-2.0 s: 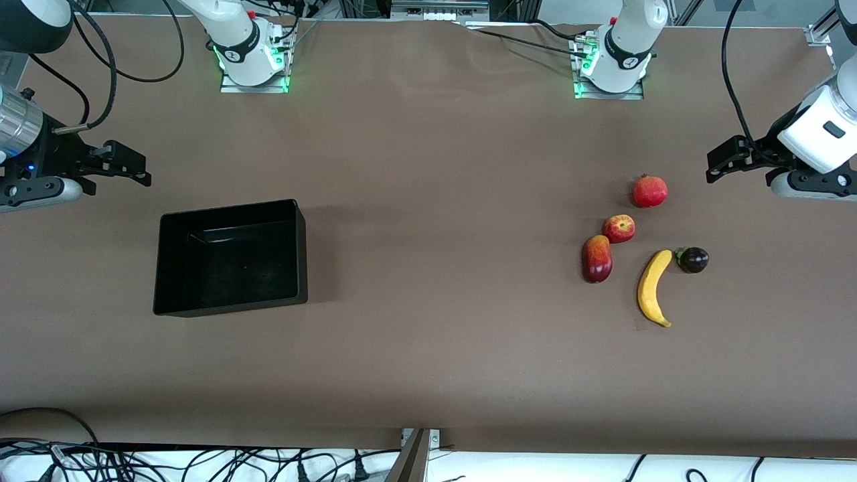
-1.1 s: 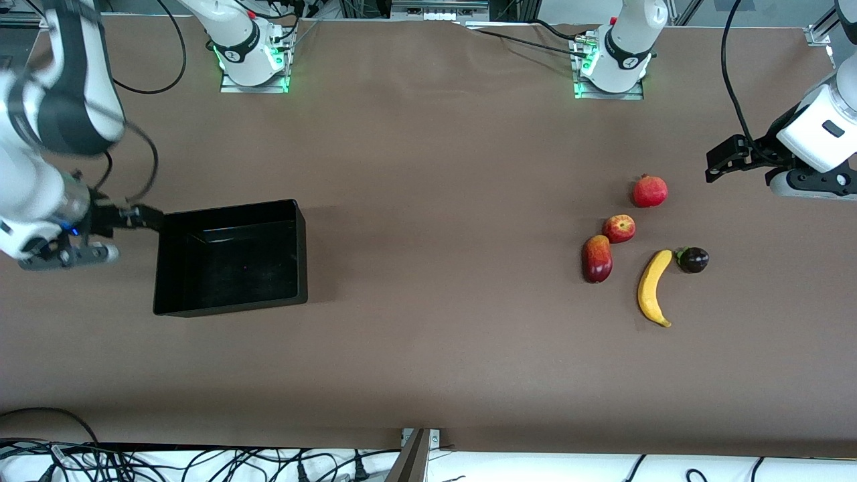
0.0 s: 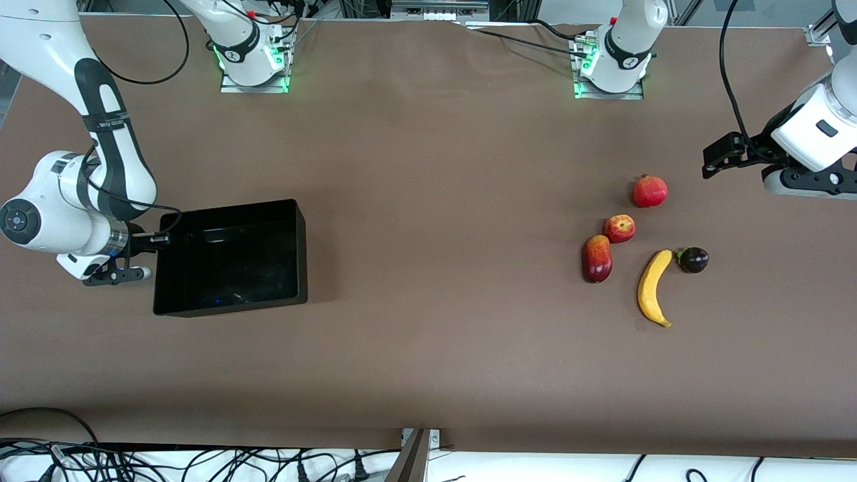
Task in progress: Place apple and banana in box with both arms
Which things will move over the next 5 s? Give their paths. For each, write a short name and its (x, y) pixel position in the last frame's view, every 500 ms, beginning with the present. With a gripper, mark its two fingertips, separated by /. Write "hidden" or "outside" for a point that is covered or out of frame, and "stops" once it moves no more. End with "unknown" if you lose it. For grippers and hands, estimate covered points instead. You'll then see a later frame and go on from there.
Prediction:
black box: (230, 258) (227, 262) (272, 267) (372, 257) (470, 253) (502, 254) (509, 252) stops
robot's left gripper: (706, 174)/(760, 177) (706, 174)/(760, 177) (706, 173)/(760, 177) (705, 173)/(759, 177) (706, 173)/(760, 177) (697, 160)/(749, 164) (659, 197)/(703, 205) (626, 217)/(664, 225) (608, 219)/(643, 226) (604, 223)/(635, 231) (610, 226)/(633, 231)
robot's right gripper: (152, 249)/(177, 246) (167, 248)/(168, 247) (193, 264)/(195, 264) (300, 242)/(302, 241) (409, 237)/(411, 236) (428, 234)/(429, 234) (441, 230)/(442, 230) (444, 231)/(447, 231) (435, 234)/(462, 233) (340, 239)/(385, 239) (250, 215)/(297, 214)

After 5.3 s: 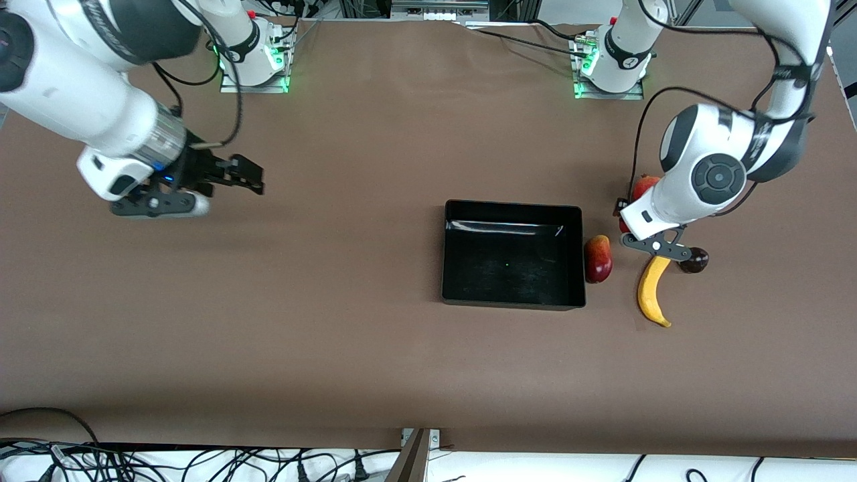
red-yellow apple: (633, 221) (586, 217) (552, 228) hidden hidden (545, 232) (545, 232) (545, 232) (545, 232) (545, 232) hidden
yellow banana: (652, 288) (652, 288) (652, 288) (652, 288) (652, 288) (652, 288) (652, 288) (653, 285) (618, 268) (561, 256) (513, 259)
robot's left gripper: (622, 218)/(649, 224) (567, 200)/(595, 205) (535, 226)/(559, 229) (530, 227)/(554, 231) (558, 233)/(597, 235) (620, 258)/(659, 264) (633, 276)/(665, 284) (639, 278)/(651, 282) (621, 263)/(634, 268) (514, 239)/(528, 244) (488, 244)/(503, 248)
robot's right gripper: (214, 193)/(261, 191) (159, 172)/(209, 170) (129, 174)/(180, 170) (120, 173)/(172, 169) (111, 176)/(167, 172) stops

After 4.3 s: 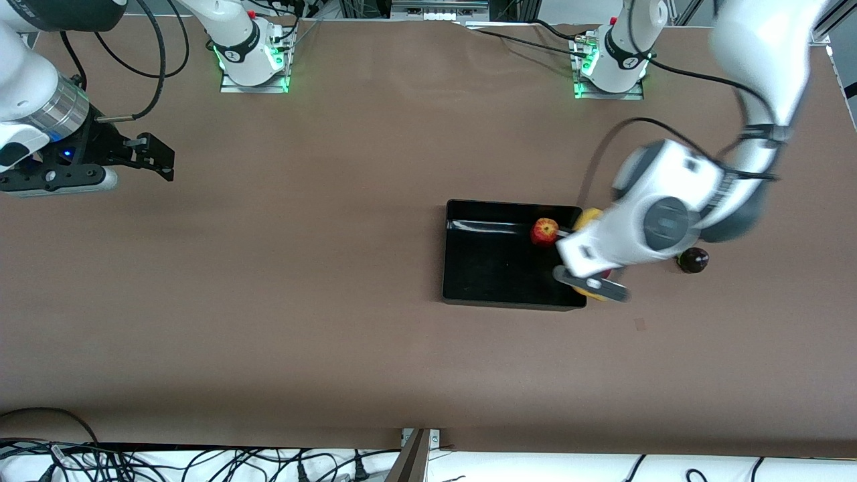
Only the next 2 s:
yellow banana: (584, 254) (536, 258) (490, 261) stops
robot's left gripper: (565, 245)/(578, 249) (494, 243)/(506, 247) (504, 252)/(533, 257) (598, 227)/(648, 229) (683, 186)/(738, 191)

